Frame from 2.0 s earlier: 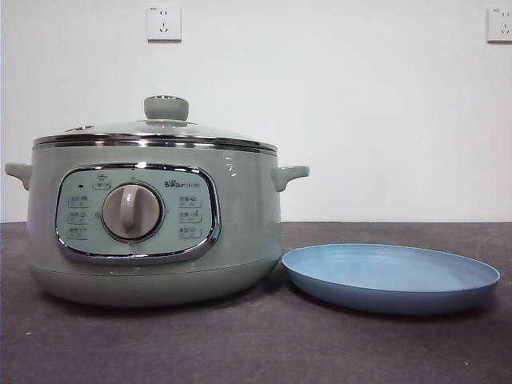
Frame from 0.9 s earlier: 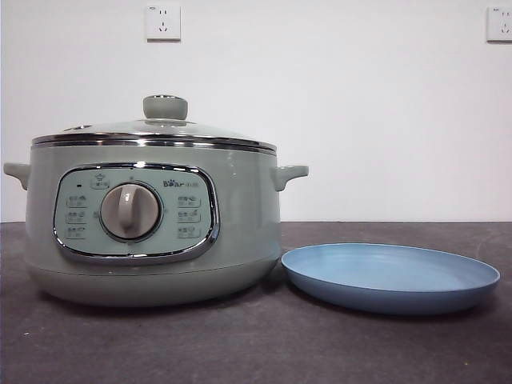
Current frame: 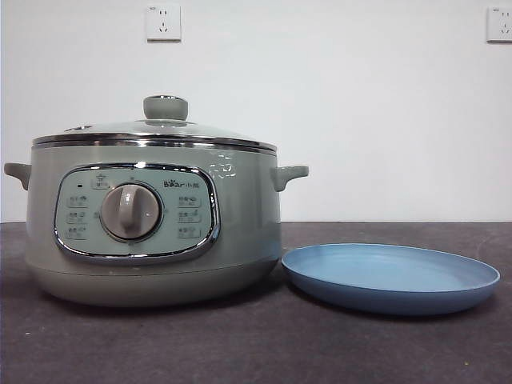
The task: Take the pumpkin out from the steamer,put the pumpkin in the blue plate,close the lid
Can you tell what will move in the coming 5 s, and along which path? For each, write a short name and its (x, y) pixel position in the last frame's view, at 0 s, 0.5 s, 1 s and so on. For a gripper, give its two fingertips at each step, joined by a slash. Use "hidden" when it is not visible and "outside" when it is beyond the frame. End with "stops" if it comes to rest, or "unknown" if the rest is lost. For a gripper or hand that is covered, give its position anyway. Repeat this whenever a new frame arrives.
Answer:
glass lid with knob: (155, 129) (155, 129) (155, 129) (155, 129) (155, 129) (155, 129) (155, 129) (152, 120) (126, 18) hidden hidden
left gripper: outside outside outside (125, 53)/(174, 8) (135, 90)/(187, 60) (145, 117)/(194, 103) (152, 119)/(193, 115) (151, 117)/(191, 114) outside outside outside
right gripper: outside outside outside outside outside outside outside outside (364, 1)/(417, 10) (215, 8)/(282, 52) (127, 123)/(199, 135)

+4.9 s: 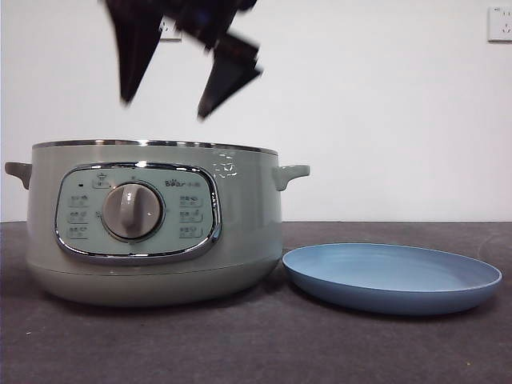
glass lid with knob: hidden hidden hidden (84, 2) (88, 10) (87, 13) (118, 43) (155, 111) (154, 126) stops
small orange pumpkin: hidden hidden (231, 75) (445, 88) (394, 237) (398, 256) stops
left gripper: outside outside outside outside outside outside outside (158, 114)/(199, 110) (152, 116)/(193, 114) (148, 112)/(196, 105) outside
right gripper: (126, 103)/(201, 118) (132, 194)/(192, 198) (196, 60)/(264, 58) (404, 93)/(466, 62) (356, 227)/(418, 218) (349, 247)/(428, 238) (355, 117)/(435, 127) (389, 27)/(472, 46) (396, 12)/(479, 33) (398, 16)/(482, 36) outside

